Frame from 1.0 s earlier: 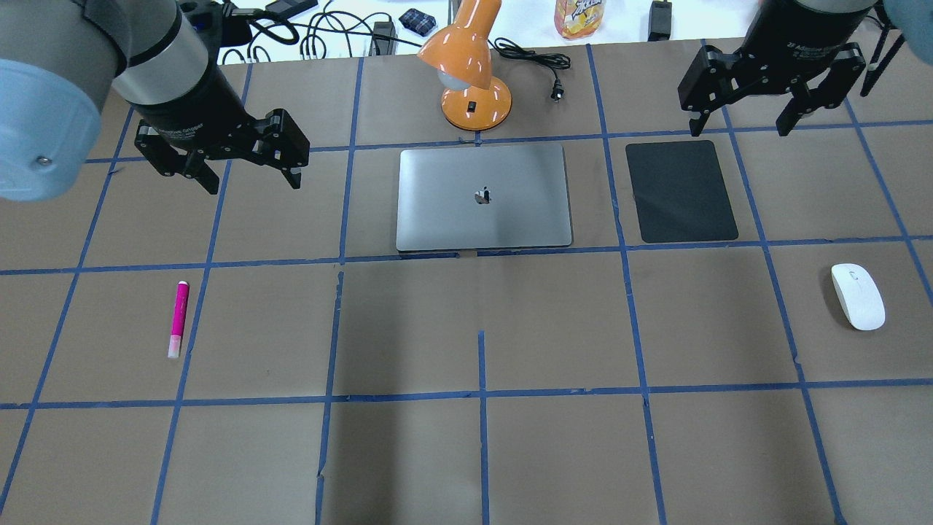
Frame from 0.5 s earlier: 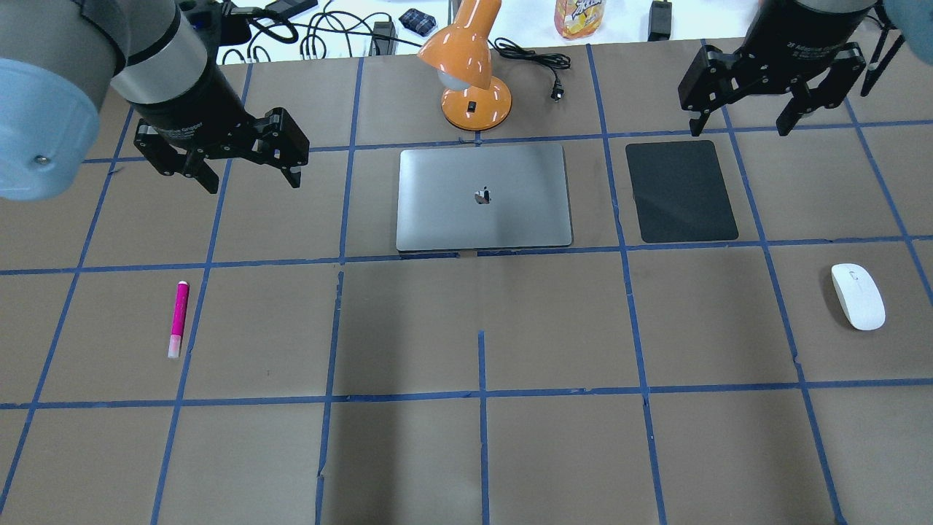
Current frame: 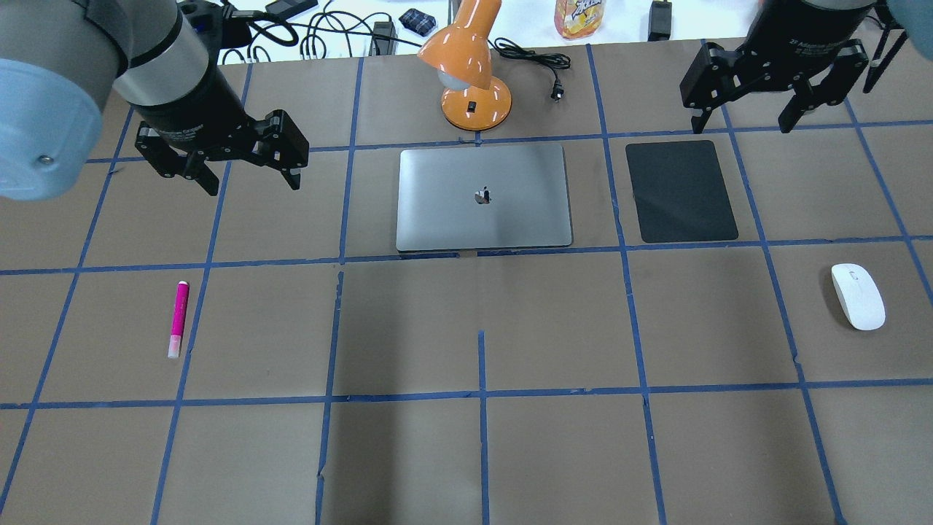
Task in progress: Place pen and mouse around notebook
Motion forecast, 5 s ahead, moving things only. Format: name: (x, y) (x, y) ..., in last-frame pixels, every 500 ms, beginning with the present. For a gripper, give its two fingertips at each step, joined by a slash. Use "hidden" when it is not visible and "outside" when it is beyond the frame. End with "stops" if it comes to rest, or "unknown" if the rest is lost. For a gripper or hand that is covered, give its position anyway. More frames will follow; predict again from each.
pink pen: (178, 319) (178, 319) (178, 319) (178, 319) (178, 319) (178, 319) (178, 319) (178, 319) (176, 317) (173, 313) (203, 302)
white computer mouse: (857, 296) (857, 296) (857, 296) (857, 296) (857, 296) (857, 296) (857, 296) (857, 296) (850, 287) (792, 222) (731, 185)
robot's left gripper: (217, 191)/(291, 184) (153, 205)/(224, 189) (112, 245)/(173, 232) (129, 282)/(184, 270) (134, 313)/(189, 297) (143, 321)/(196, 307) (150, 324)/(201, 313) (162, 326)/(197, 318) (172, 322)/(187, 319) (172, 318)/(182, 316) (194, 306)/(204, 302)
robot's right gripper: (700, 127)/(780, 126) (747, 121)/(828, 122) (857, 142)/outside (890, 215)/outside (839, 295)/(897, 299) (830, 301)/(886, 303) (833, 296)/(887, 297) (834, 296)/(878, 297) (835, 291)/(873, 292) (786, 221)/(823, 218) (709, 184)/(744, 180)

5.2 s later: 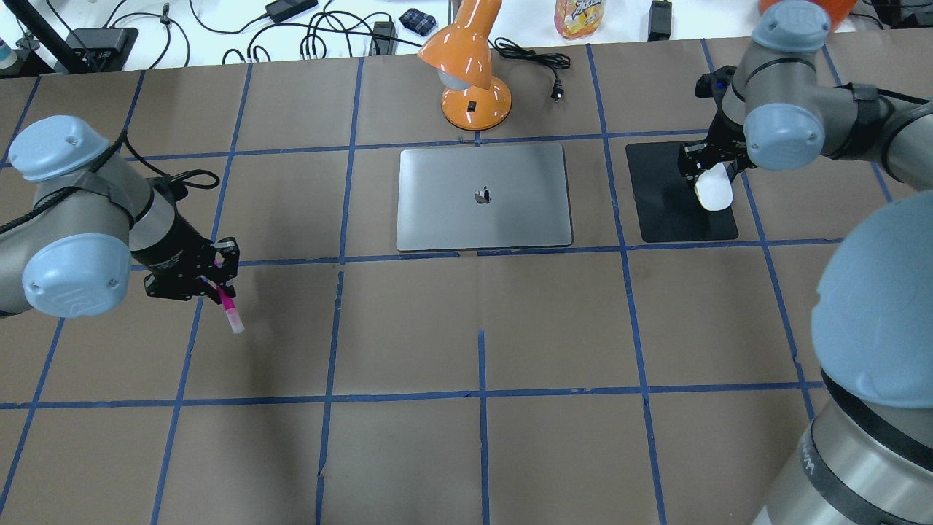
pink pen: (223, 296) (342, 301) (421, 311) (472, 327) (480, 322) (487, 318) stops
white computer mouse: (711, 182) (693, 184) (688, 185) stops
robot's left gripper: (222, 300)/(232, 295) (340, 304)/(348, 296) (425, 315)/(429, 306) (469, 331)/(472, 321) (481, 333)/(483, 323) (486, 325)/(488, 314) (471, 325)/(482, 278) (384, 284)/(413, 237) (248, 256)/(305, 221) (210, 211)/(284, 191) (210, 198)/(288, 193)
robot's right gripper: (693, 184)/(726, 180) (672, 184)/(705, 183) (669, 185)/(702, 185) (668, 176)/(719, 175) (704, 148)/(766, 148) (747, 147)/(826, 147) (706, 134)/(787, 136) (639, 123)/(717, 128) stops

